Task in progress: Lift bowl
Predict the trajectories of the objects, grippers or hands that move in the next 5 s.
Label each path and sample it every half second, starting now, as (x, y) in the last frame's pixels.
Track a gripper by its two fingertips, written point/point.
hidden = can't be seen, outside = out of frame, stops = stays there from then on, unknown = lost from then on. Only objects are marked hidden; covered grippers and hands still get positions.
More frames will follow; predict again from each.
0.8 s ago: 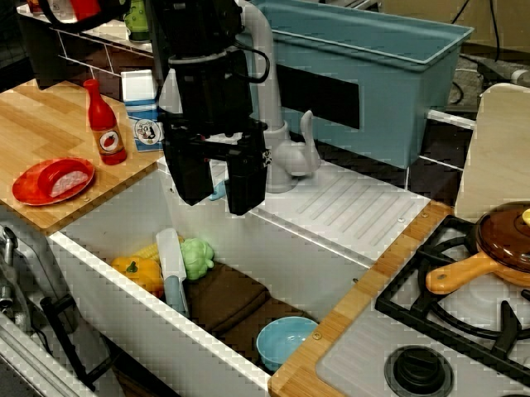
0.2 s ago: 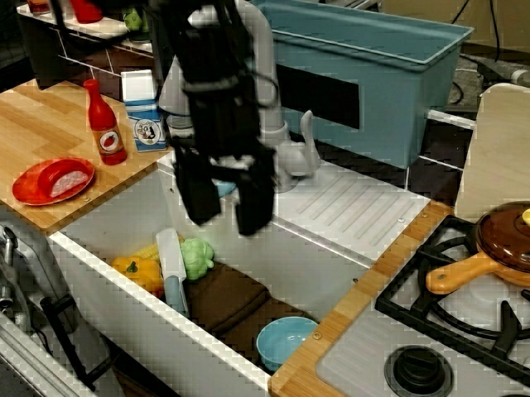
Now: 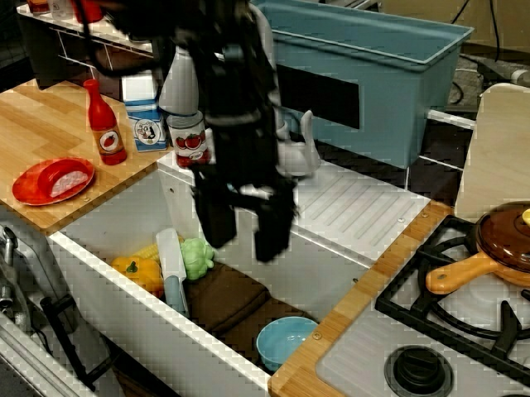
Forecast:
light blue bowl: (288, 344) (288, 344) (288, 344) (288, 344) (288, 344) (288, 344) (288, 344) (288, 344) (286, 342) (278, 336) (271, 332)
black robot gripper: (221, 245)/(267, 259) (244, 247)/(289, 263) (258, 264)/(299, 283) (222, 300)/(261, 318) (201, 328)/(241, 348) (211, 338)/(252, 357) (222, 335)/(264, 350) (230, 335)/(272, 348) (227, 352)/(270, 362) (223, 357)/(264, 364) (227, 354)/(256, 357)

